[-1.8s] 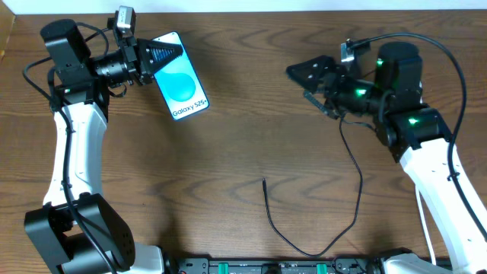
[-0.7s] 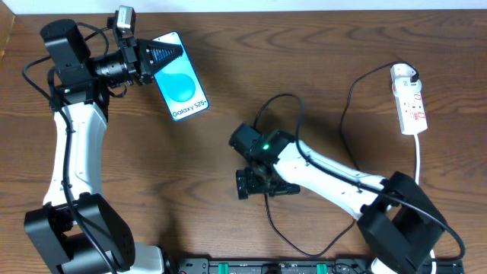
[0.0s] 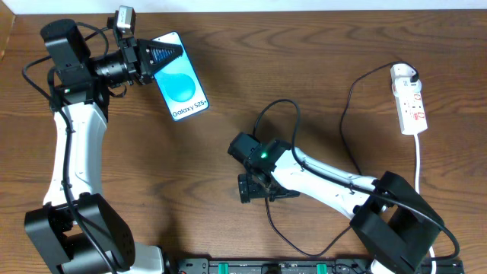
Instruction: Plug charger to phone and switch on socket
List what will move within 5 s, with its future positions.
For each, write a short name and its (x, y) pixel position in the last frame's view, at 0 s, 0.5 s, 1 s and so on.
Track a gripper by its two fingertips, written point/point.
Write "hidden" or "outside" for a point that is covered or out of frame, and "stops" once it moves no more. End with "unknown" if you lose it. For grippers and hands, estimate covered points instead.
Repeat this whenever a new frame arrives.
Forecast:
blue-screen Galaxy smartphone: (180, 76) (180, 76) (180, 76) (180, 76) (177, 65) (174, 54) (172, 46) (172, 47) (175, 48) (178, 49) (181, 50)
black charging cable: (336, 170) (337, 170) (337, 170) (326, 160) (306, 144) (296, 135) (293, 131) (291, 128) stops
robot's left gripper: (181, 49)/(181, 49) (181, 49)/(181, 49) (181, 49)/(181, 49) (181, 49)/(181, 49) (176, 36)/(176, 36) (172, 26)/(172, 25) (169, 17)/(169, 17) (169, 17)/(169, 17) (180, 19)/(179, 19) stops
robot's right gripper: (249, 197)/(284, 193) (254, 199)/(282, 196) (268, 198)/(268, 198) (246, 181)/(246, 181) (214, 140)/(214, 140) (208, 129)/(208, 129) (207, 126)/(207, 126) (205, 121)/(205, 121) (205, 120)/(205, 120) (208, 116)/(208, 116) (208, 116)/(208, 116)

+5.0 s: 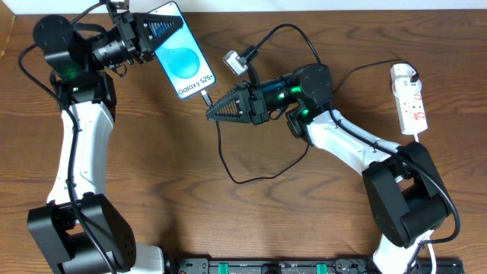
blue-screen Galaxy smartphone: (181, 50) (186, 51) (188, 53) (190, 54) (191, 54) (193, 55) (186, 59) (174, 60) (173, 61) (198, 72) (211, 85)
black charging cable: (291, 126) (291, 126) (292, 127) (292, 128) (291, 128) (291, 128) (287, 129) (284, 127) (284, 127) (291, 133) (300, 140)
robot's left gripper: (180, 21)/(180, 20) (187, 21)/(187, 20) (189, 24)/(189, 24) (192, 25)/(192, 25) (195, 26)/(195, 25) (200, 26)/(200, 26) (202, 35)/(202, 35) (178, 30)/(177, 30) (178, 31)/(178, 31) (206, 47)/(206, 47) (217, 54)/(217, 53)
robot's right gripper: (208, 116)/(208, 116) (208, 117)/(208, 117) (209, 119)/(209, 119) (209, 120)/(209, 120) (207, 119)/(207, 119) (207, 119)/(207, 119) (210, 107)/(205, 99) (218, 104)/(216, 101) (236, 116)/(256, 127) (268, 117)/(293, 131) (290, 94)/(320, 107)

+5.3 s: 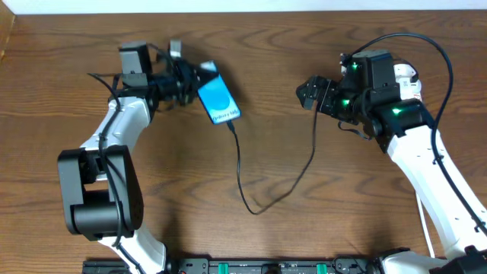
blue-screen Galaxy smartphone: (215, 93) (234, 118) (255, 132) (257, 131) (265, 137) (273, 142) (273, 143) (272, 144) stops
black charging cable: (305, 144) (317, 158) (323, 165) (327, 165) (331, 167) (336, 170) stops
robot's left gripper: (217, 74)/(217, 74) (241, 100)/(242, 100) (264, 115)/(265, 115) (264, 114)/(265, 114) (267, 119)/(268, 119) (279, 126)/(280, 126) (278, 126)/(279, 126) (276, 130)/(281, 128) (275, 129)/(290, 123) (266, 133)/(288, 124) (251, 131)/(276, 124)
robot's right gripper: (299, 90)/(330, 102) (300, 94)/(332, 106) (302, 98)/(335, 109) (303, 101)/(336, 113) (303, 103)/(336, 114) (304, 103)/(337, 115) (304, 104)/(337, 115) stops

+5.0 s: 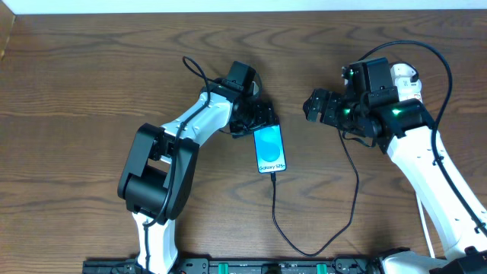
robot's left gripper: (252, 131)/(276, 123) (240, 129)/(267, 124) (203, 99)/(238, 97) (194, 98)/(231, 96) stops
robot's right gripper: (305, 106)/(340, 117) (306, 107)/(340, 118) (307, 107)/(341, 119) (308, 108)/(342, 120) (312, 107)/(347, 117) (387, 80)/(425, 96) (432, 74)/(465, 92) (414, 86)/(441, 96) (406, 83)/(433, 89) (392, 87)/(417, 93) (391, 85)/(417, 93)

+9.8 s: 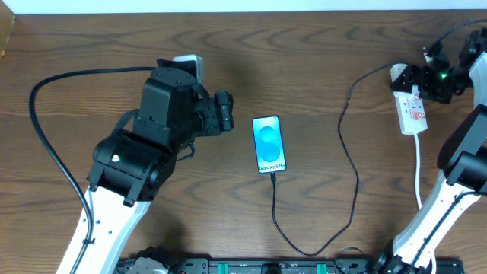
robot's left gripper: (194, 100)/(231, 98) (194, 100)/(231, 98) (194, 100)/(231, 98) (194, 100)/(231, 98) (194, 100)/(231, 98) (194, 100)/(231, 98) (194, 100)/(231, 98) (194, 100)/(231, 98) (194, 100)/(231, 98) (191, 104)/(228, 102) (168, 114)/(201, 110)
robot's right gripper: (393, 87)/(419, 95) (396, 84)/(422, 93) (391, 88)/(417, 96) (391, 89)/(417, 97) (390, 87)/(414, 96) (394, 85)/(422, 100) (427, 51)/(462, 70) stops

